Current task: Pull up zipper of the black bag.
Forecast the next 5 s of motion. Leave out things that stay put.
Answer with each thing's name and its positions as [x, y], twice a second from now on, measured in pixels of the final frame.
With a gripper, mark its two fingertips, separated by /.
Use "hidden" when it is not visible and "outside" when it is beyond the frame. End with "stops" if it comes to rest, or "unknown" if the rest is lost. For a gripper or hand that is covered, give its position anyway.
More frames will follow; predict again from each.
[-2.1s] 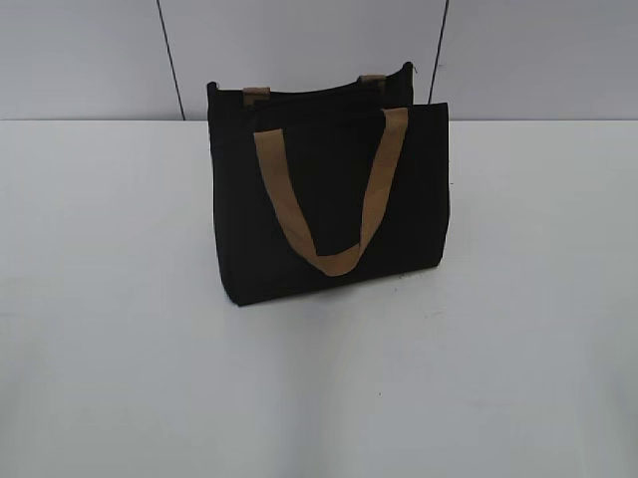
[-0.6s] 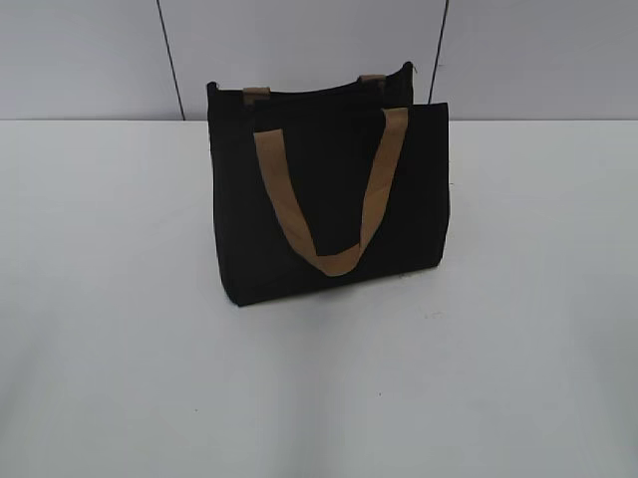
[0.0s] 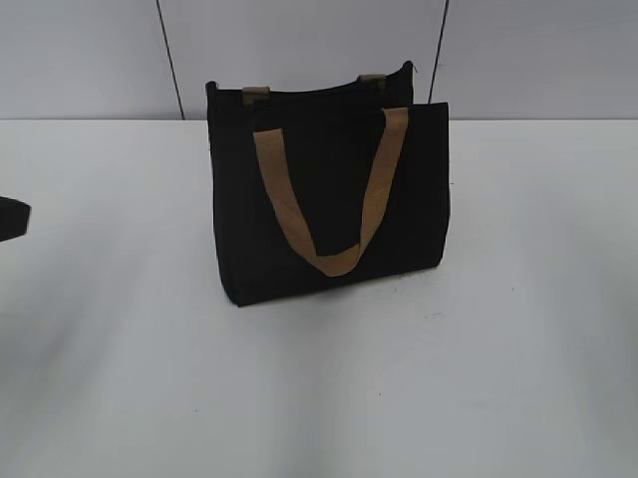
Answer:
robot's left gripper: outside/[26, 214] [119, 194]/[139, 217] [183, 191]/[195, 216] [217, 193]/[229, 217] [222, 202]/[235, 222] [222, 184]/[224, 186] [198, 129]/[199, 132] [189, 96]/[190, 98] [187, 88]/[188, 91] [169, 67]/[170, 69] [161, 74]/[162, 76]
robot's right gripper: outside outside outside outside outside outside [262, 1]/[293, 3] [210, 47]/[243, 51] [212, 96]/[243, 96] [239, 81]/[270, 79] [231, 91]/[258, 82]

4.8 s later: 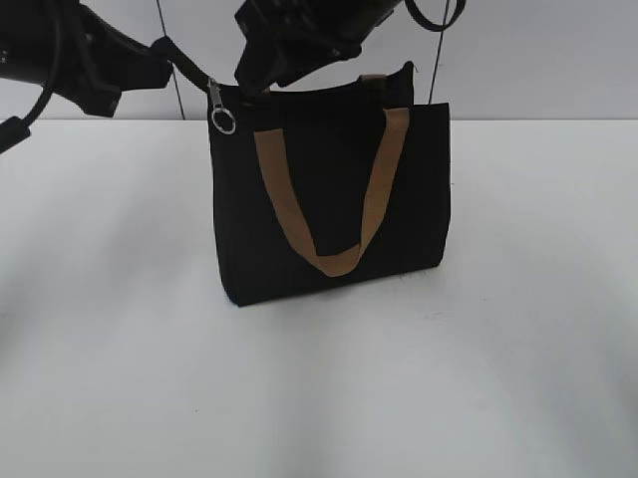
robot's left gripper: [164, 72]/[166, 74] [164, 55]/[165, 57] [166, 57]/[167, 59] [166, 57]/[168, 59] [141, 111]/[142, 113] [120, 141]/[121, 143] [111, 143]/[112, 145] [113, 139]/[119, 148] [59, 165]/[99, 183] outside/[22, 200] outside
robot's right gripper: [238, 85]/[266, 78] [217, 120]/[238, 103] [213, 116]/[234, 99] [224, 114]/[224, 114] [256, 99]/[256, 99] [301, 90]/[301, 90] [403, 81]/[403, 81] [405, 62]/[423, 58] [454, 35]/[488, 21] [587, 24]/[633, 14] outside

